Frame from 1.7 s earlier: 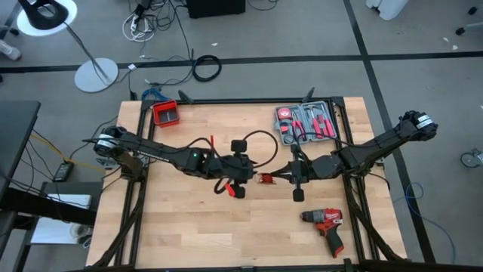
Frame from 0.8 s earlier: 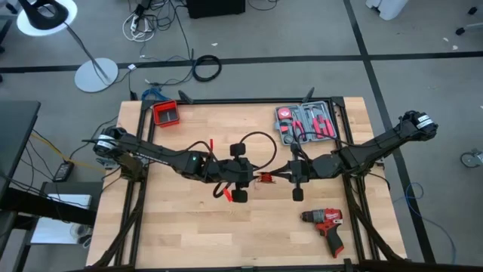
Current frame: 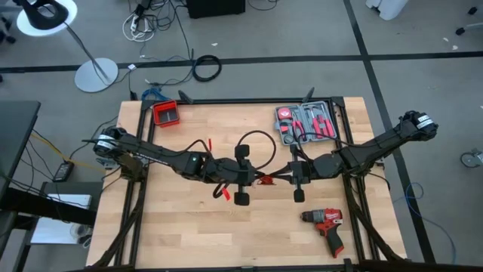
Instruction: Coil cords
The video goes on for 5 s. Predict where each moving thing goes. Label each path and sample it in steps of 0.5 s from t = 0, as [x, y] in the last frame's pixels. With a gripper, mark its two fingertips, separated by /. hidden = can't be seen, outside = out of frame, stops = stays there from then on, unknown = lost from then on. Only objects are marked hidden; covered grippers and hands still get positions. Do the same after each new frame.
spool of red wire: [266, 180] [265, 176] [271, 175] [276, 172] [279, 168] [281, 165] [281, 165] [280, 166] [276, 167] [268, 167] [264, 167]
robot's left gripper: [264, 173]/[264, 174] [261, 170]/[261, 170] [268, 172]/[268, 172] [273, 165]/[273, 165] [275, 163]/[275, 163] [275, 159]/[275, 159] [276, 159]/[276, 159] [275, 161]/[275, 161] [271, 162]/[271, 162] [265, 162]/[265, 162] [261, 162]/[261, 162]
robot's right gripper: [271, 176]/[271, 175] [276, 175]/[275, 169] [284, 179]/[284, 174] [273, 181]/[272, 176] [269, 177]/[270, 172] [269, 178]/[269, 173] [268, 173]/[268, 170] [272, 172]/[272, 172] [287, 163]/[287, 163] [293, 166]/[293, 166] [294, 160]/[294, 160]

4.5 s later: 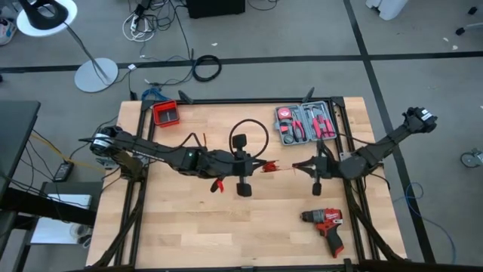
spool of red wire: [269, 167] [264, 168] [264, 153] [267, 141] [271, 138] [277, 138] [274, 147] stops
robot's left gripper: [266, 162]/[266, 162] [261, 162]/[261, 162] [259, 147]/[259, 147] [262, 138]/[262, 138] [266, 134]/[266, 134] [270, 137]/[270, 137] [267, 144]/[267, 144] [267, 149]/[267, 149] [265, 150]/[265, 150] [268, 145]/[268, 145] [267, 143]/[267, 143]
robot's right gripper: [293, 165]/[293, 165] [295, 160]/[295, 160] [288, 155]/[288, 155] [270, 149]/[270, 149] [263, 153]/[263, 153] [267, 148]/[267, 148] [281, 141]/[283, 139] [286, 137]/[287, 136] [289, 148]/[291, 146] [271, 181]/[272, 178] [256, 179]/[256, 173]

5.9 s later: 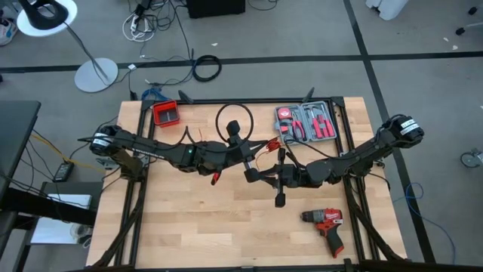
spool of red wire: [273, 145] [271, 148] [269, 151] [268, 152] [267, 152] [266, 152] [268, 151] stops
robot's right gripper: [254, 175]/[254, 174] [259, 168]/[259, 168] [285, 147]/[285, 147] [281, 148]/[281, 148] [278, 149]/[278, 149] [269, 154]/[270, 151] [269, 151]/[270, 148] [269, 151]/[270, 147] [269, 151]/[271, 145] [269, 150]/[271, 143] [269, 140]/[271, 134]

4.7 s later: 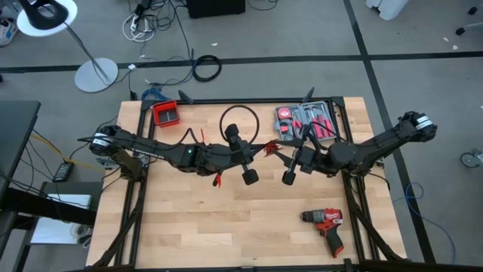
robot's right gripper: [268, 147]/[271, 140] [269, 139]/[272, 132] [261, 148]/[264, 142] [257, 154]/[259, 148] [257, 157]/[259, 151] [259, 160]/[261, 154] [264, 158]/[265, 152] [273, 165]/[274, 160] [279, 166]/[280, 161] [271, 183]/[272, 178] [266, 183]/[265, 178]

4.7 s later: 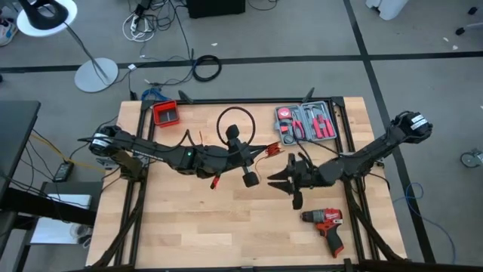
spool of red wire: [273, 150] [274, 149] [274, 149] [274, 152] [274, 155] [268, 161] [263, 167] [260, 173] [258, 178] [258, 181] [258, 184]
robot's left gripper: [266, 147]/[266, 147] [266, 146]/[266, 146] [266, 146]/[266, 146] [266, 146]/[266, 146] [266, 152]/[266, 152] [257, 158]/[257, 158] [257, 162]/[257, 162] [256, 168]/[256, 168] [255, 174]/[255, 174] [256, 175]/[256, 175] [259, 176]/[259, 176]
robot's right gripper: [269, 183]/[268, 178] [263, 184]/[262, 179] [260, 185]/[258, 180] [258, 178]/[258, 177] [258, 171]/[258, 171] [278, 155]/[278, 155] [270, 166]/[270, 166] [264, 174]/[264, 173] [259, 182]/[260, 181] [256, 184]/[256, 183] [255, 186]/[255, 184]

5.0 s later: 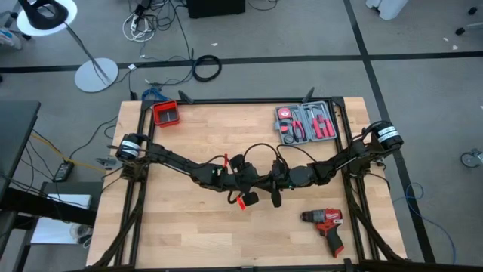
robot's left gripper: [259, 176]/[259, 176] [261, 177]/[261, 177] [255, 180]/[255, 180] [254, 182]/[254, 182] [257, 182]/[257, 182] [261, 183]/[261, 183] [261, 182]/[261, 182] [257, 176]/[258, 181] [255, 182]/[256, 189] [251, 188]/[252, 194] [251, 187]/[252, 194]
robot's right gripper: [255, 186]/[255, 184] [255, 189]/[255, 185] [261, 187]/[261, 184] [263, 181]/[263, 177] [270, 181]/[271, 178] [270, 183]/[269, 179] [268, 184]/[268, 184] [270, 184]/[270, 184] [270, 183]/[270, 183] stops

